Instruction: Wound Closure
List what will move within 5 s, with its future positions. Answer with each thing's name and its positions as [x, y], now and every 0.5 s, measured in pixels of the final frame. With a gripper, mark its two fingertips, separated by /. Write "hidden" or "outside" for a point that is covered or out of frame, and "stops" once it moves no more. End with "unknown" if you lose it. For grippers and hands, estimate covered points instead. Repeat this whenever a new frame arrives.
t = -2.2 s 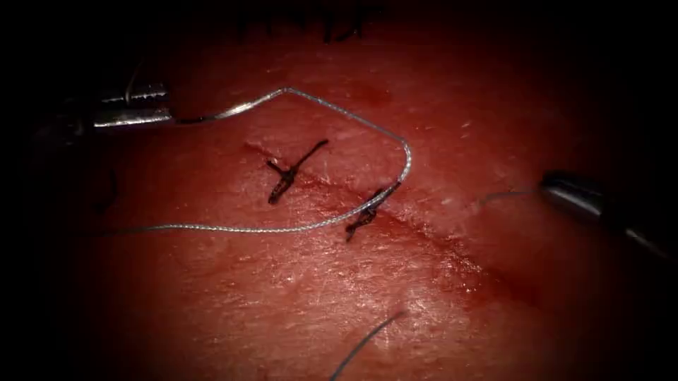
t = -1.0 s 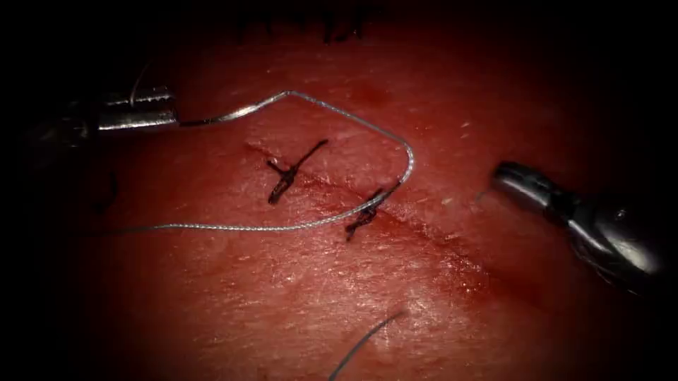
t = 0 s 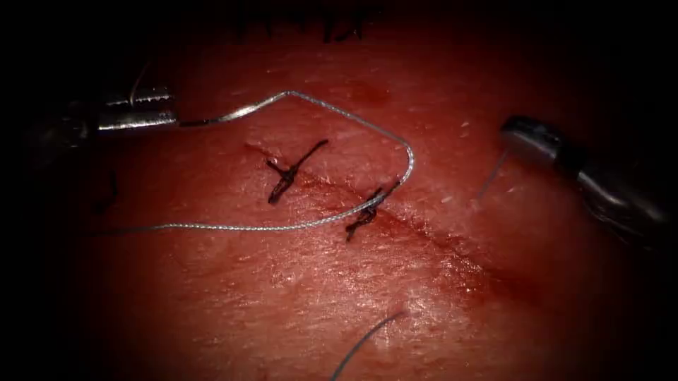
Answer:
curved suture needle: [189, 107] [196, 93] [207, 42] [207, 69] [206, 88] stops
light blue suture thread: [334, 217] [334, 210] [323, 185] [326, 193] [320, 190] [320, 190] [320, 190] [320, 190] [320, 190] [320, 199] [324, 199]
left gripper: [172, 94]/[177, 119] [176, 78]/[183, 102] [178, 36]/[188, 52] [169, 42]/[206, 127] [122, 58]/[126, 124] [215, 173]/[208, 241] [308, 288]/[291, 358] [344, 342]/[333, 380] [366, 380]/[366, 380] [364, 298]/[362, 319] [397, 250]/[396, 268]
right gripper: [509, 122]/[503, 135] [511, 112]/[501, 132] [532, 92]/[496, 142] [538, 81]/[501, 131] [546, 80]/[512, 130] [572, 111]/[543, 164] [599, 142]/[574, 198] [600, 153]/[575, 210] [595, 159]/[568, 216] [583, 169]/[554, 234] [451, 212]/[416, 311]

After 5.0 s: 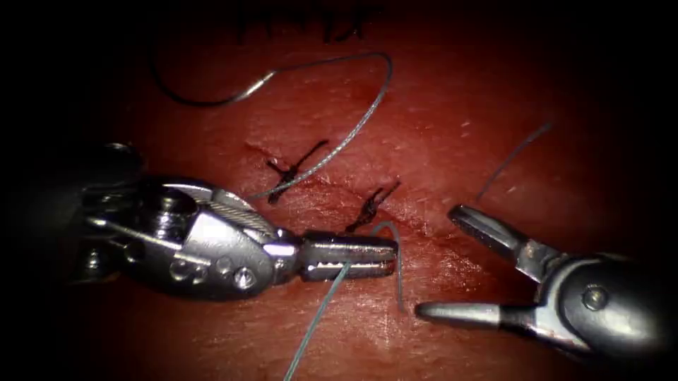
light blue suture thread: [324, 199] [324, 199] [328, 202] [346, 206] [352, 206] [350, 205] [344, 198] [337, 190] [344, 195] [356, 198] [362, 203]
left gripper: [397, 250]/[396, 268] [400, 258]/[398, 277] [393, 241]/[388, 297] [398, 193]/[381, 369] [471, 304]/[450, 378] [436, 336]/[434, 353] [369, 274]/[368, 291] [302, 212]/[302, 230] [327, 235]/[326, 253] [388, 219]/[386, 238] [412, 239]/[410, 253]
right gripper: [451, 212]/[416, 311] [391, 197]/[366, 276] [381, 212]/[376, 226] [449, 194]/[443, 206] [464, 189]/[459, 202] [475, 189]/[468, 209] [506, 184]/[488, 245] [537, 180]/[507, 282] [519, 157]/[510, 184] [447, 168]/[443, 181] [431, 189]/[427, 202]

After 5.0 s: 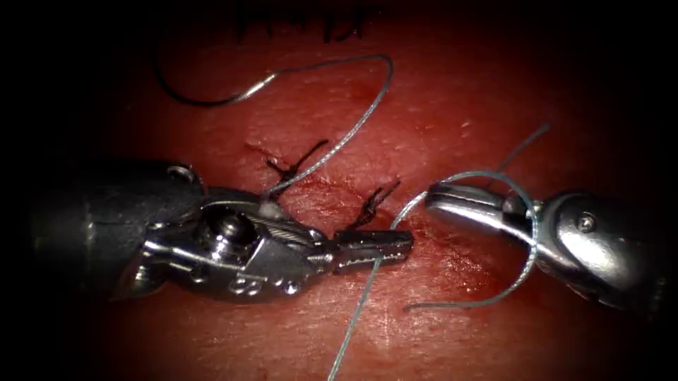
curved suture needle: [206, 88] [206, 88] [206, 88] [205, 88] [204, 88] [203, 88] [205, 88] [206, 88] [202, 88] [193, 87] [186, 87]
light blue suture thread: [362, 203] [362, 210] [349, 208] [336, 210] [329, 214] [328, 217] [336, 217] [346, 212] [356, 208] stops
left gripper: [412, 239]/[410, 253] [452, 289]/[450, 306] [422, 231]/[419, 247] [422, 186]/[418, 203] [420, 181]/[414, 198] [404, 205]/[399, 220] [402, 253]/[397, 268] [419, 273]/[414, 288] [456, 252]/[451, 266] [471, 236]/[467, 251] [474, 231]/[470, 246]
right gripper: [431, 189]/[427, 202] [389, 177]/[373, 225] [376, 195]/[363, 246] [365, 213]/[353, 269] [361, 248]/[357, 292] [367, 252]/[365, 290] [394, 217]/[378, 278] [424, 186]/[394, 260] [461, 168]/[427, 227] [490, 168]/[454, 215] [497, 171]/[457, 210]

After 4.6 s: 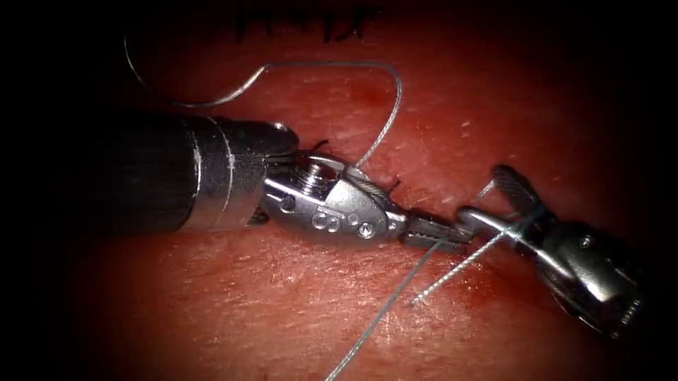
curved suture needle: [191, 87] [185, 87] [180, 87] stops
light blue suture thread: [360, 205] [359, 204] [356, 202] [351, 201] [344, 201] [362, 188] [362, 185] [362, 188] [357, 191] [330, 194] [308, 198]
left gripper: [472, 234]/[468, 249] [474, 231]/[470, 245] [475, 223]/[471, 236] [472, 182]/[468, 196] [468, 117]/[464, 132] [497, 20]/[494, 25] [497, 0]/[494, 1] [493, 6]/[490, 16] [483, 7]/[480, 23] [425, 85]/[423, 103] [359, 179]/[358, 200]
right gripper: [496, 169]/[459, 214] [497, 172]/[457, 208] [482, 180]/[455, 201] [453, 201]/[444, 210] [435, 228]/[425, 236] [404, 263]/[390, 271] [395, 287]/[381, 295] [388, 309]/[373, 315] [378, 324]/[363, 330] [374, 333]/[357, 352] [374, 334]/[355, 369]

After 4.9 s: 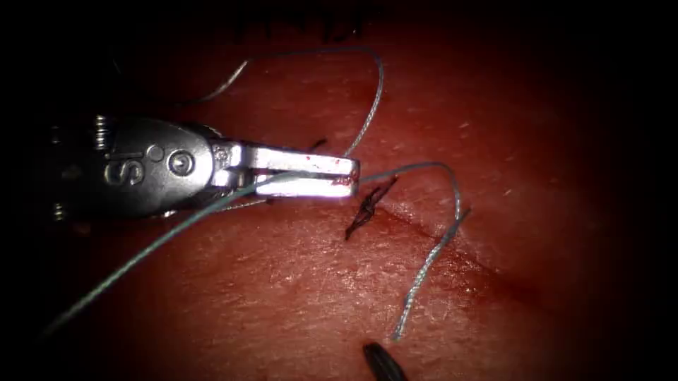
light blue suture thread: [307, 196] [311, 208] [309, 208] [310, 207] [315, 208] [321, 205] [326, 203] [326, 206] [325, 208] [321, 210] [317, 212]
left gripper: [358, 167]/[357, 188] [364, 225]/[363, 245] [366, 241]/[366, 260] [362, 235]/[363, 252] [373, 224]/[374, 240] [407, 207]/[408, 222] [441, 189]/[441, 204] [444, 194]/[443, 209] [443, 197]/[443, 212] [436, 201]/[436, 217] [428, 206]/[429, 222]
right gripper: [369, 345]/[350, 380] [393, 292]/[376, 321] [377, 226]/[367, 244] [369, 180]/[362, 193] [376, 174]/[370, 187] [377, 198]/[374, 212] [379, 222]/[378, 237] [379, 254]/[396, 287] [374, 271]/[416, 334] [369, 280]/[418, 347] [363, 286]/[414, 351]

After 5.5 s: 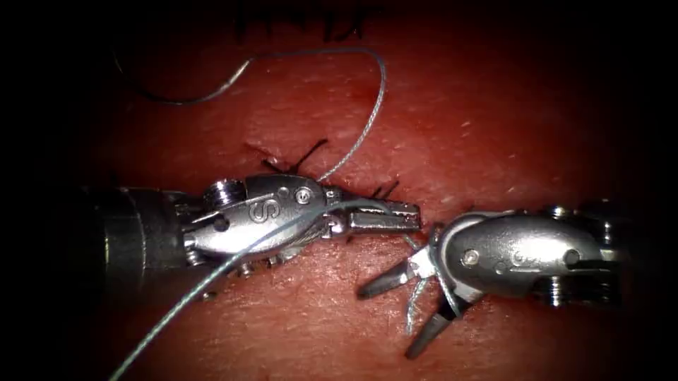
light blue suture thread: [312, 214] [310, 215] [316, 217] [328, 206] [331, 201] [331, 199] [336, 203] [336, 205] [330, 207] [311, 208] [302, 187]
left gripper: [420, 211]/[421, 226] [416, 212]/[416, 227] [395, 261]/[395, 277] [371, 351]/[370, 369] outside outside outside outside [439, 291]/[438, 313] [520, 152]/[520, 179] [511, 138]/[510, 162]
right gripper: [358, 293]/[410, 356] [375, 307]/[395, 331] [393, 287]/[401, 298] [406, 254]/[413, 266] [416, 247]/[425, 258] [431, 223]/[439, 237] [445, 177]/[450, 189] [460, 175]/[463, 196] [518, 189]/[514, 235] [474, 266]/[469, 280] [405, 238]/[399, 252]

